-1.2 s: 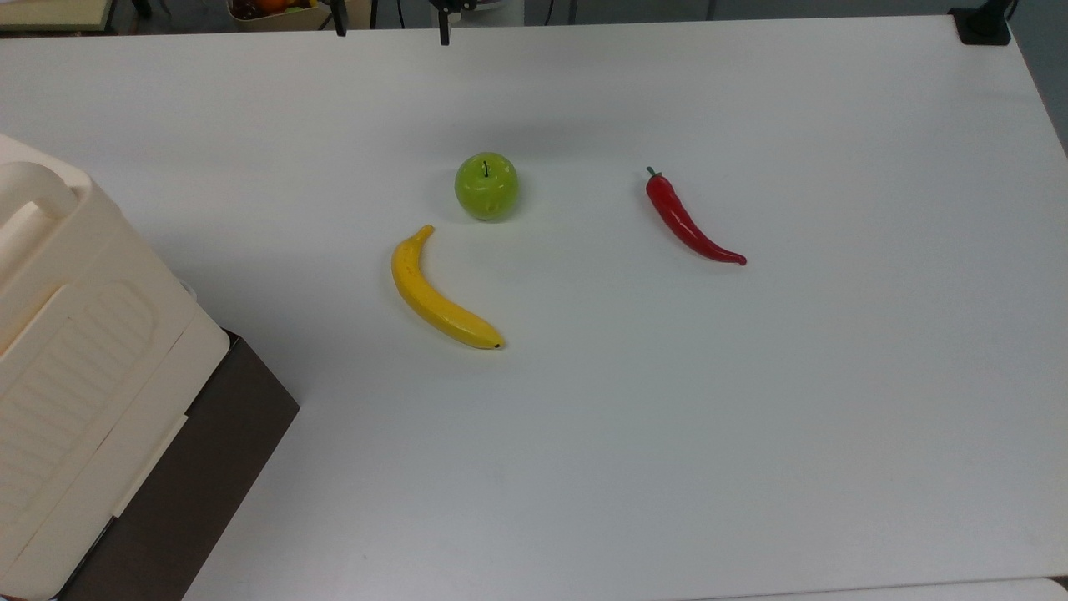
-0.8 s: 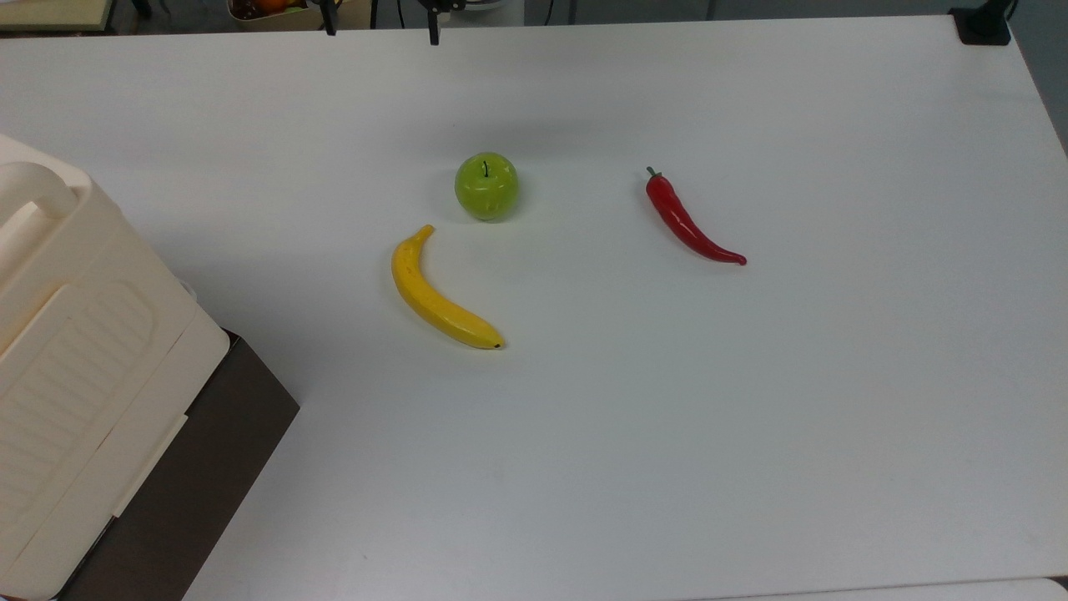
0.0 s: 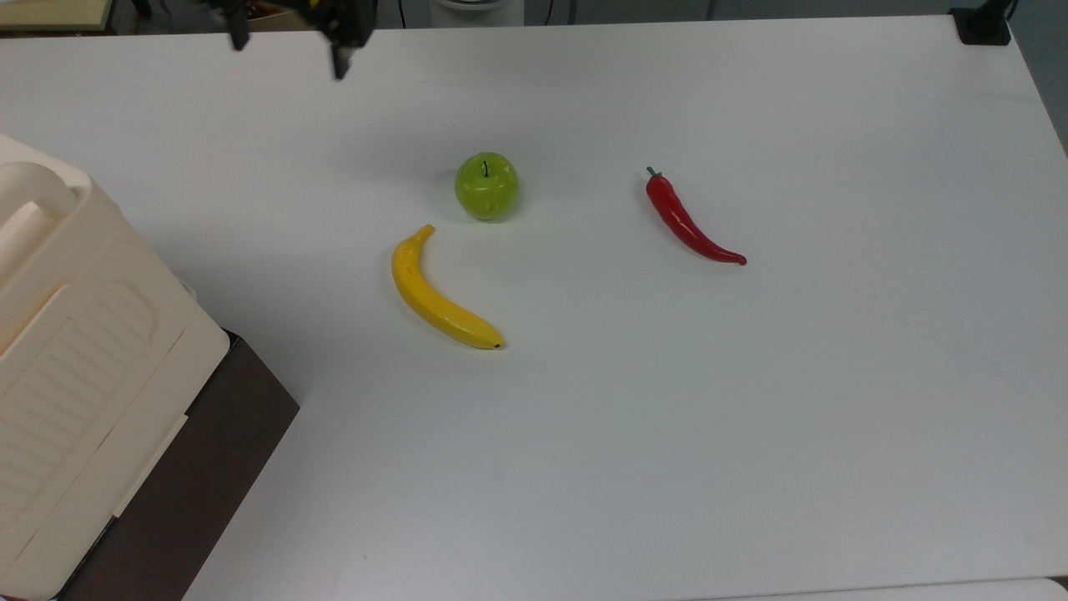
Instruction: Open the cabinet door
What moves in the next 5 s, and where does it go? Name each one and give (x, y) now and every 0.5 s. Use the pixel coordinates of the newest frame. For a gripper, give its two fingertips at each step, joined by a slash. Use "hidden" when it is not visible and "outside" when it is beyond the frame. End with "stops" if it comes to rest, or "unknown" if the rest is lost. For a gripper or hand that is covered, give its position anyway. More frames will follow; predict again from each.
gripper: (248, 48)/(339, 76) (157, 103)/(243, 146) (103, 163)/(185, 207) (100, 210)/(184, 251) (114, 231)/(168, 258) (128, 242)/(153, 255) (134, 241)/(149, 249) (150, 222)/(164, 229) (162, 187)/(204, 209) (123, 111)/(215, 157) (54, 78)/(157, 123)

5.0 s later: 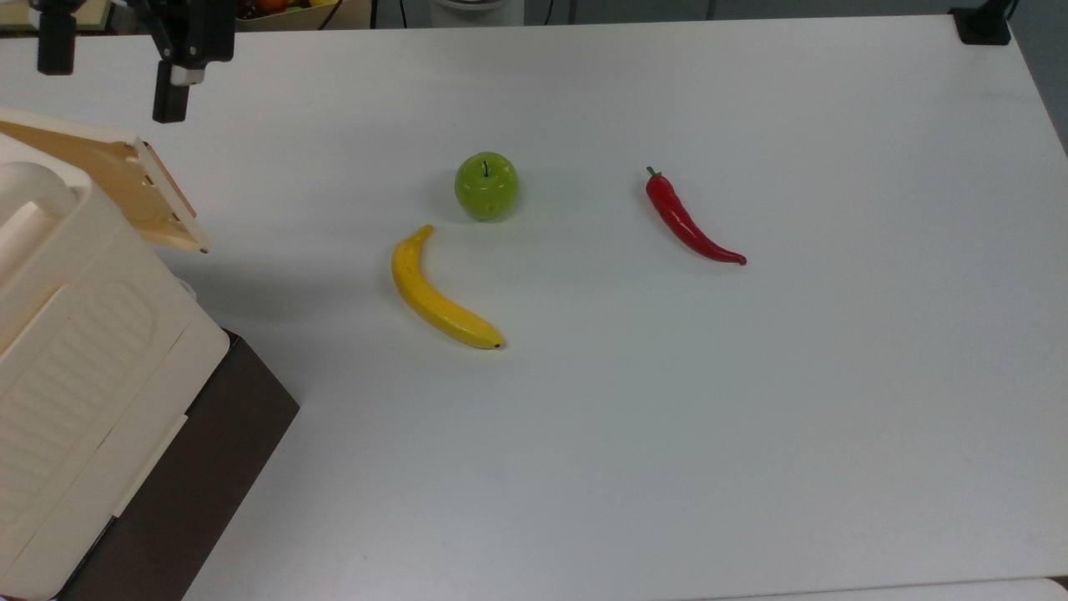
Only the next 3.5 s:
cream cabinet door: (67, 170) (69, 166) (79, 134) (82, 83) (69, 54) (54, 41) (39, 33) (22, 26)
gripper: (57, 77)/(159, 122) (70, 131)/(171, 175) (94, 124)/(192, 170) (117, 64)/(213, 111) (140, 38)/(233, 80) outside/(176, 8) outside outside

